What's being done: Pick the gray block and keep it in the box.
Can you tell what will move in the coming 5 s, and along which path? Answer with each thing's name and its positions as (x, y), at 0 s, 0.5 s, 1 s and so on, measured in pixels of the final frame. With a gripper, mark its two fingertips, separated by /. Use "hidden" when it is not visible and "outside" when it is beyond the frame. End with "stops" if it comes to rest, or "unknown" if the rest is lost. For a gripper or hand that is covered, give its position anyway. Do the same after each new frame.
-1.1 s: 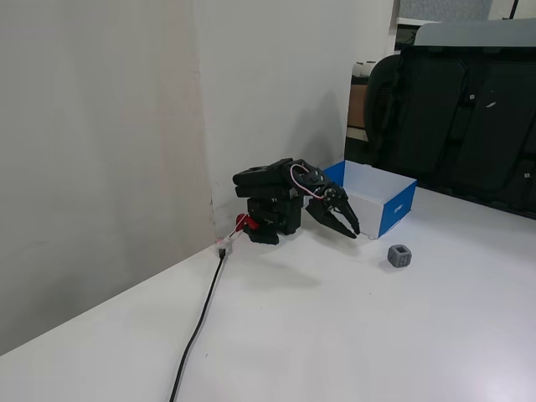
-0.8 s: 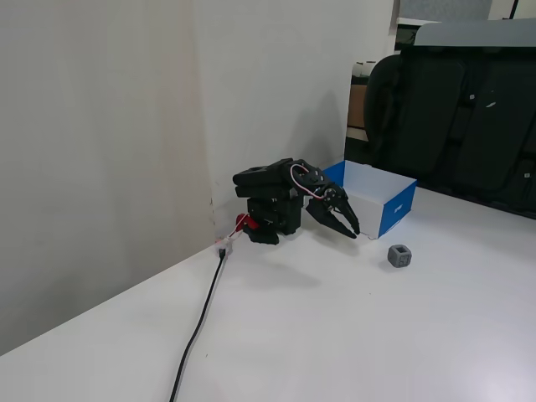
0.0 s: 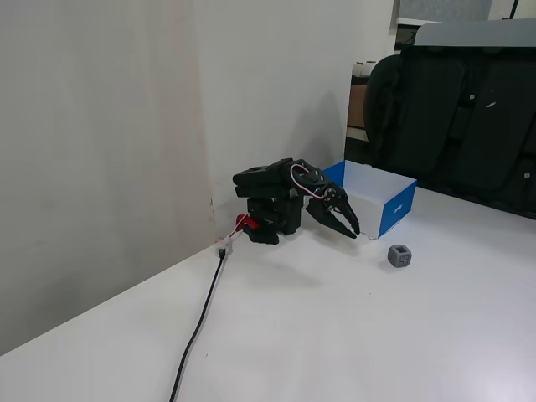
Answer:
gray block: (399, 256) (399, 256) (399, 256) (399, 256) (399, 256) (399, 256) (399, 249) (397, 211) (395, 180) hidden hidden
black robot gripper: (356, 238)/(359, 234) (360, 234)/(363, 229) (362, 224)/(364, 219) (370, 227)/(387, 220) (378, 233)/(407, 225) (383, 248)/(416, 242) (387, 249)/(418, 244) (387, 214)/(409, 204) (386, 185)/(401, 172) (384, 180)/(394, 171) (381, 175)/(387, 169)

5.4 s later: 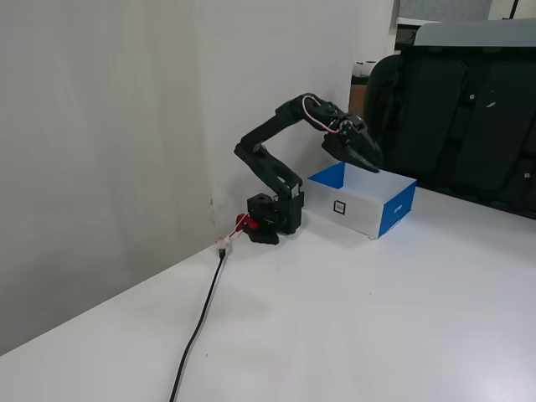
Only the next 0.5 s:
black robot gripper: (379, 172)/(382, 168) (356, 209)/(359, 205)

